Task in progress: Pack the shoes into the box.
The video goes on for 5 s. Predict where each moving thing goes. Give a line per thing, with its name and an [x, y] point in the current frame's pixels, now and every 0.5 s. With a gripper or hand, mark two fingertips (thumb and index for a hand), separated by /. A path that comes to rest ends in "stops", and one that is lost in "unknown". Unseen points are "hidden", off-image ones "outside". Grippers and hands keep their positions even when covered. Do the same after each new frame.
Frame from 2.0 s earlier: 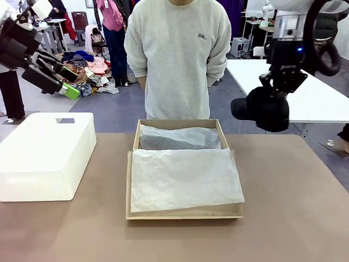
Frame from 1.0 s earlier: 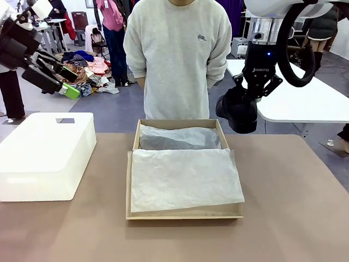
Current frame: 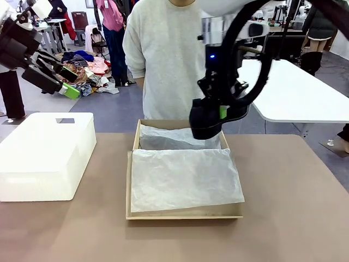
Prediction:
black leather shoe: [217, 117] [199, 121] [185, 123] [186, 123] [190, 124] [188, 126] [183, 129] [178, 133] [179, 134] [178, 135] [176, 138]
robot's right gripper: [225, 117]/[223, 116] [187, 122]/[186, 121] [182, 126]/[181, 126] [181, 126]/[181, 126] [180, 131]/[179, 131] [174, 131]/[174, 130] [167, 134]/[167, 133] [163, 138]/[163, 137] [163, 140]/[163, 139] [164, 140]/[164, 139] [161, 144]/[161, 143]

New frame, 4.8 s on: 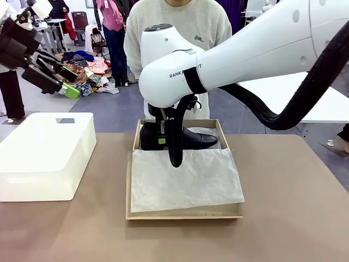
black leather shoe: [177, 138] [176, 140] [176, 148] [176, 151] [177, 153] [177, 154] [177, 154] [177, 154] [177, 154] [178, 144] [178, 146]
white tissue paper: [185, 169] [185, 169] [184, 166] [183, 163] [181, 160] stops
hand on the left: outside outside outside outside outside outside [143, 123]/[137, 131] [157, 113]/[155, 119] [164, 136]/[164, 142] [167, 133]/[166, 138] [168, 139]/[165, 145]
robot's right gripper: [162, 143]/[162, 142] [162, 146]/[162, 145] [161, 148]/[162, 140] [162, 137]/[164, 122] [163, 136]/[164, 119] [166, 132]/[165, 115] [193, 118]/[180, 103] [225, 116]/[201, 107] [243, 119]/[218, 114] stops

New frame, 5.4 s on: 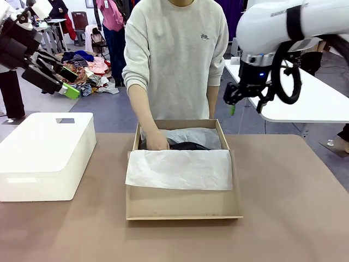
white tissue paper: [179, 160] [179, 160] [179, 160] [181, 155] [182, 141] stops
hand on the left: [168, 147]/[165, 154] [163, 147]/[159, 154] [169, 158]/[161, 176] [174, 149]/[166, 168] [174, 122]/[172, 129] [172, 119]/[169, 126] [172, 120]/[167, 127] [169, 114]/[165, 120] [163, 113]/[160, 118] outside outside
hand on the right: outside outside outside outside [208, 116]/[210, 124] [190, 112]/[193, 125] [192, 107]/[198, 123] [210, 113]/[213, 122] [226, 131]/[229, 134] outside outside
robot's right gripper: [258, 113]/[232, 114] [278, 112]/[263, 120] [285, 115]/[282, 127] [285, 115]/[281, 127] [281, 114]/[282, 128] [268, 116]/[277, 129] [263, 123]/[266, 128] [266, 129]/[266, 129] [262, 139]/[263, 139] [259, 145]/[260, 145] [259, 145]/[259, 145]

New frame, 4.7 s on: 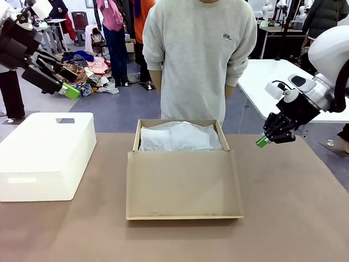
cardboard shoebox lid: [183, 185] [183, 185] [183, 185] [183, 185] [183, 185] [183, 185] [183, 185] [183, 184] [184, 183] [184, 175] [183, 157]
robot's right gripper: [259, 145]/[259, 146] [259, 145]/[259, 145] [256, 152]/[256, 152] [253, 164]/[253, 165] [246, 172]/[246, 172] [240, 176]/[240, 176] [236, 178]/[236, 178] [234, 182]/[234, 182] [232, 184]/[233, 184] [231, 180]/[231, 180] [230, 169]/[230, 169]

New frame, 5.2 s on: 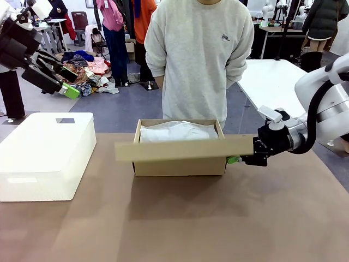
cardboard shoebox lid: [183, 150] [183, 124] [181, 124] [181, 134] stops
robot's left gripper: [77, 95]/[75, 80] [77, 95]/[75, 80] [77, 95]/[75, 80] [77, 95]/[75, 80] [77, 95]/[75, 80] [77, 95]/[75, 80] [80, 94]/[78, 80] [95, 96]/[91, 88] [107, 93]/[106, 92] [116, 93]/[115, 93] [115, 92]/[114, 91]
robot's right gripper: [228, 163]/[229, 163] [226, 148]/[226, 148] [224, 134]/[224, 135] [222, 130]/[222, 130] [222, 131]/[222, 132] [222, 132]/[222, 132] [225, 129]/[225, 131] [230, 123]/[231, 131] [239, 119]/[239, 134] [243, 121]/[243, 138] [243, 121]/[243, 138]

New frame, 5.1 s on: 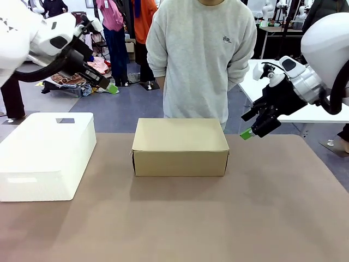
robot's left gripper: [115, 91]/[115, 91] [134, 90]/[133, 90] [146, 93]/[146, 93] [156, 99]/[156, 99] [166, 103]/[166, 103] [171, 114]/[171, 114] [176, 125]/[175, 125] [174, 119]/[174, 119] [169, 107]/[168, 107] stops
robot's right gripper: [244, 120]/[243, 137] [249, 113]/[242, 129] [257, 110]/[248, 128] [258, 96]/[246, 116] stops

